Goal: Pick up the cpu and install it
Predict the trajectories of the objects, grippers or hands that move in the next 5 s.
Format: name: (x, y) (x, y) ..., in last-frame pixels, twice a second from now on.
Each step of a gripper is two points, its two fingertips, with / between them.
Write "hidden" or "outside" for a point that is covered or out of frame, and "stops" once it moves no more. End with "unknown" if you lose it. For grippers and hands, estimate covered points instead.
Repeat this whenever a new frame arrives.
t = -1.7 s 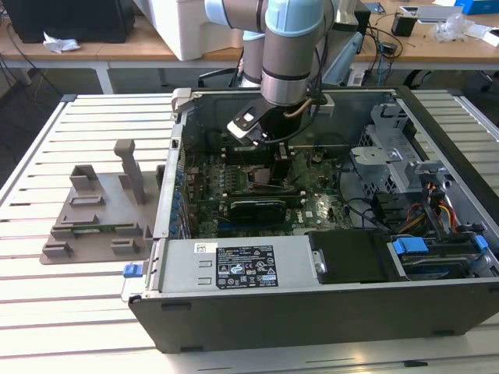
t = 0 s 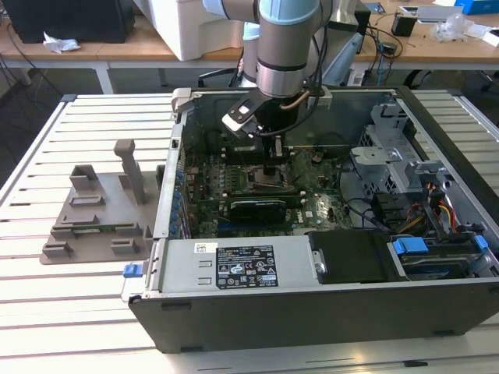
gripper: (269, 176)/(268, 170) (264, 174)/(264, 174) (263, 176)/(263, 176) (264, 177)/(264, 177) (268, 175)/(268, 175) (269, 165)/(269, 165) (270, 153)/(270, 153) (271, 143)/(271, 143) (271, 143)/(271, 143) (271, 143)/(271, 143) (293, 143)/(293, 143)

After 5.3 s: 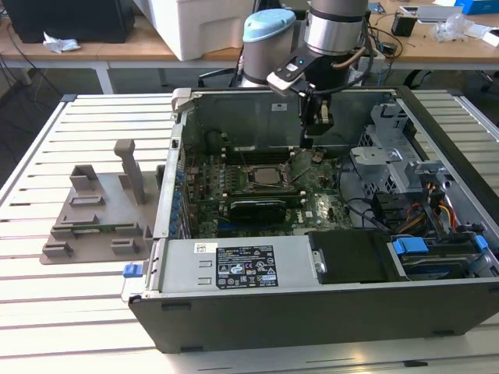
metal CPU socket cover: (299, 166) (295, 166) (292, 165) (288, 165) (284, 165) (279, 168) (274, 172) (269, 175) stops
gripper: (302, 145)/(302, 145) (317, 150)/(316, 149) (319, 154)/(319, 154) (308, 159)/(308, 159) (297, 159)/(297, 159) (291, 159)/(291, 159) (286, 161)/(286, 160) (276, 166)/(276, 166) (260, 172)/(259, 172) stops

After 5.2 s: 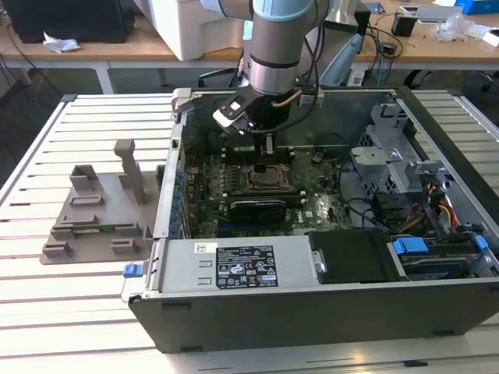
gripper: (259, 170)/(259, 170) (270, 169)/(270, 169) (273, 157)/(273, 157) (273, 151)/(273, 151) (273, 151)/(273, 151) (273, 151)/(273, 151) (274, 152)/(274, 152) stops

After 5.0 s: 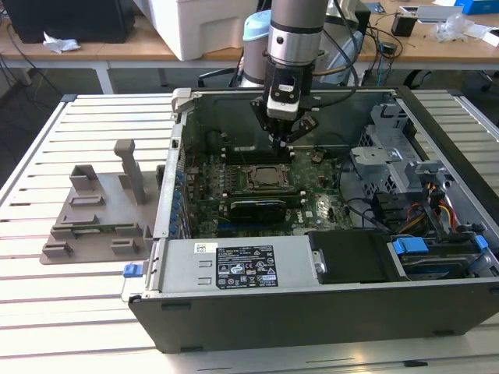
gripper: (277, 154)/(277, 154) (278, 154)/(278, 154) (279, 154)/(279, 154) (280, 154)/(279, 154) (281, 154)/(280, 154) (280, 151)/(280, 151) (279, 148)/(279, 148) (279, 149)/(279, 149) (280, 147)/(279, 147) (272, 143)/(272, 143) (257, 143)/(257, 143)

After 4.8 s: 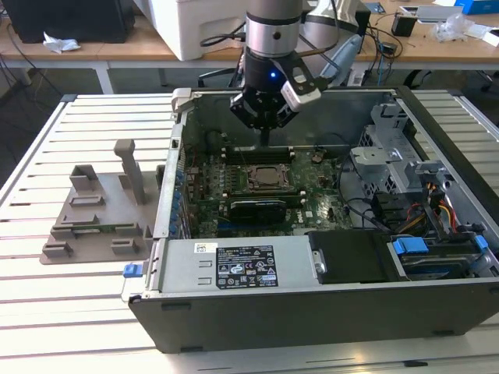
thin metal socket lever: (242, 157) (242, 157) (242, 157) (242, 157) (258, 157) (264, 157) (264, 157) (264, 157) (264, 158) (264, 159) (265, 163)
gripper: (263, 143)/(263, 143) (248, 142)/(248, 142) (234, 139)/(234, 139) (230, 143)/(230, 143) (240, 143)/(240, 143) (250, 143)/(250, 143) (256, 148)/(255, 148) (256, 154)/(256, 154) (257, 156)/(257, 156) (260, 157)/(260, 157) (264, 159)/(264, 159)

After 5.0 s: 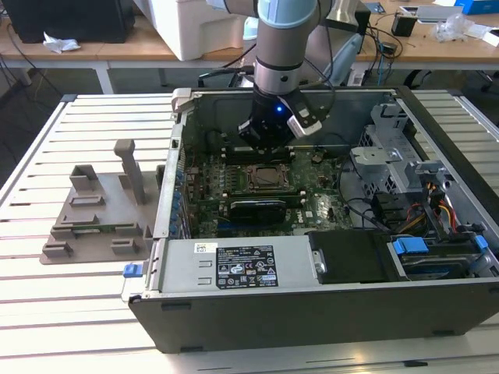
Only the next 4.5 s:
gripper: (264, 159)/(264, 159) (268, 161)/(268, 161) (270, 162)/(270, 162) (271, 162)/(270, 162) (271, 164)/(270, 164) (272, 165)/(271, 165) (272, 161)/(272, 161) (273, 166)/(273, 166) (274, 173)/(274, 173) (276, 160)/(276, 160)

